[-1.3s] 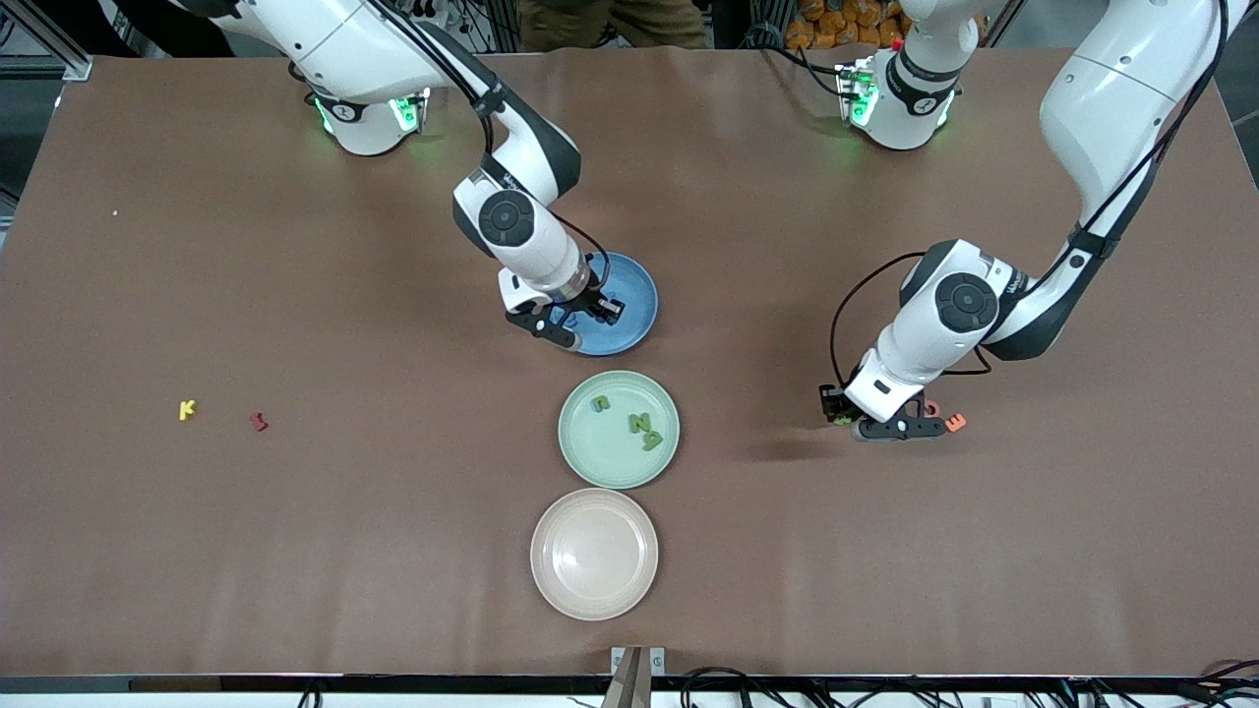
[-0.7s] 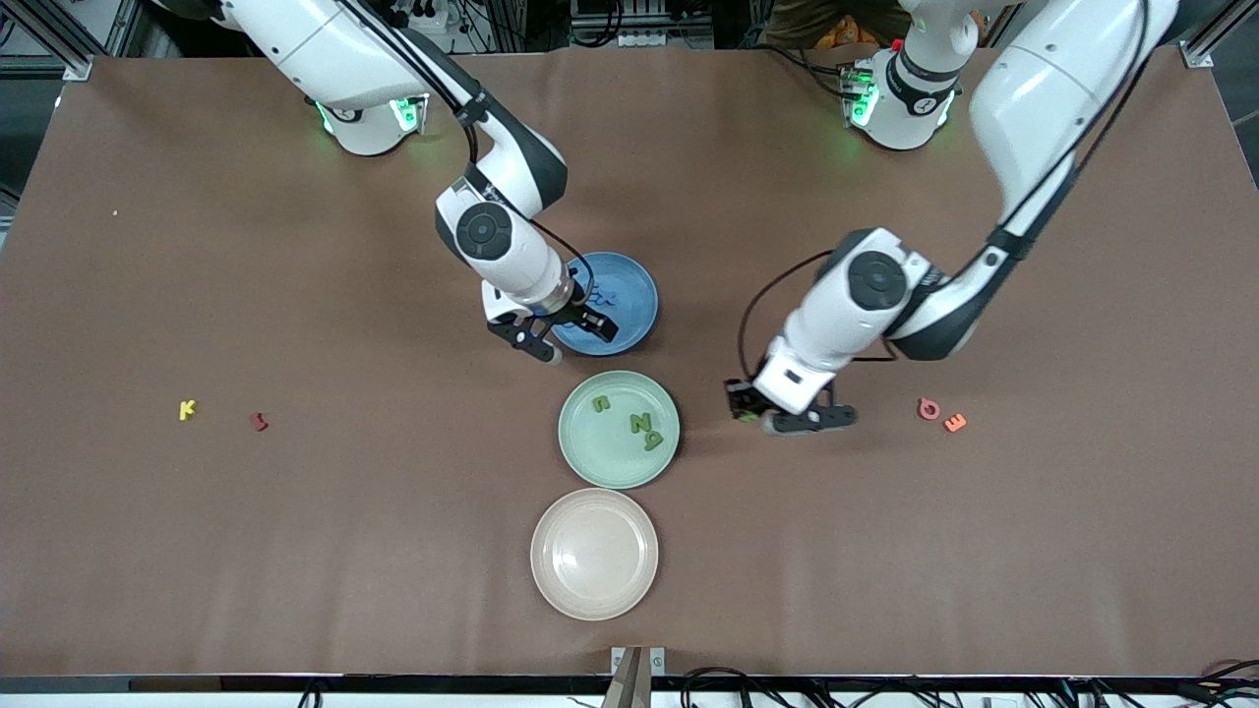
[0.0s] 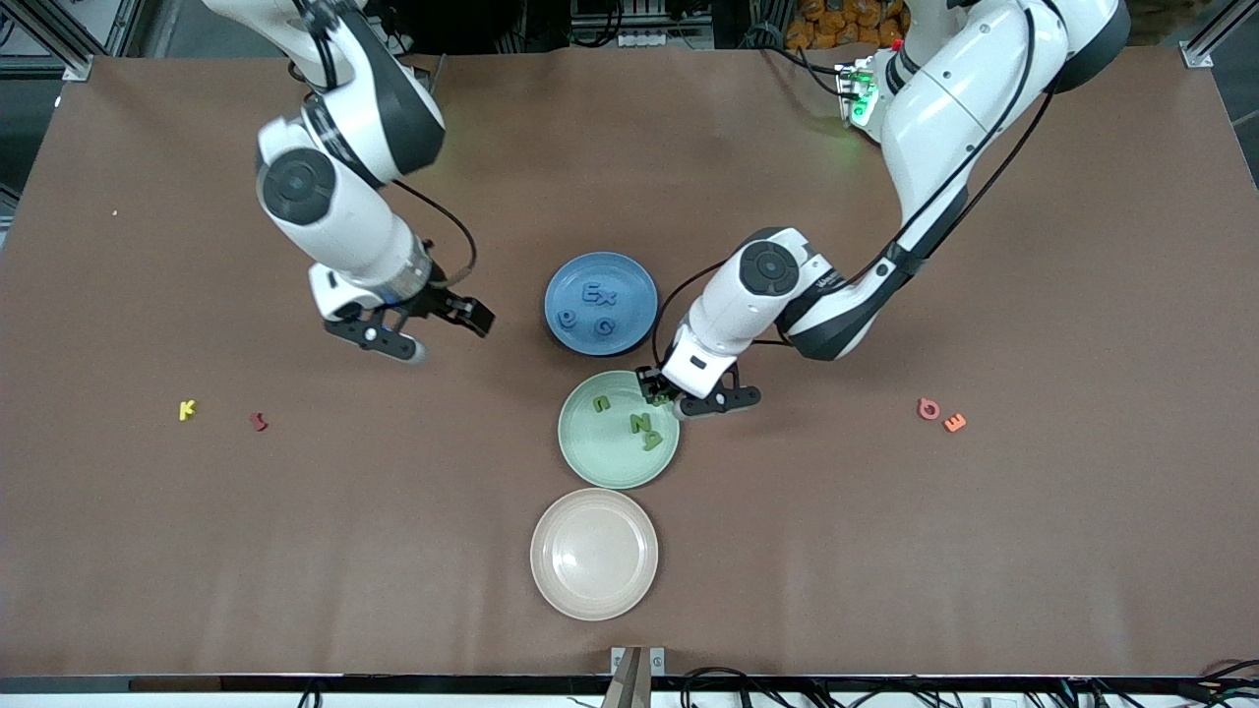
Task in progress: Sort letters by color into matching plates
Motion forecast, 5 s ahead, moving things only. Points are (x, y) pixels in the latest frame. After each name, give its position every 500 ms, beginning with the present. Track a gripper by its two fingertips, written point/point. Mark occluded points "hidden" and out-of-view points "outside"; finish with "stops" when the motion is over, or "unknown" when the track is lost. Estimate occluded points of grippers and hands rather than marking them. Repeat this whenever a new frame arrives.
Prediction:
robot's left gripper: (648, 397)/(666, 394) (637, 400)/(676, 393) (676, 420)/(727, 416) (737, 407)/(793, 414) (835, 378)/(898, 386) (909, 318)/(978, 319) (933, 317)/(1008, 318) (944, 290)/(1022, 294) (976, 251)/(1061, 262) (990, 263)/(1078, 276) (1009, 282)/(1097, 293)
robot's right gripper: (427, 312)/(480, 329) (304, 275)/(370, 280) (160, 272)/(234, 269) (77, 274)/(153, 277) (78, 286)/(155, 288) (79, 291)/(156, 293) (88, 295)/(165, 296) stops

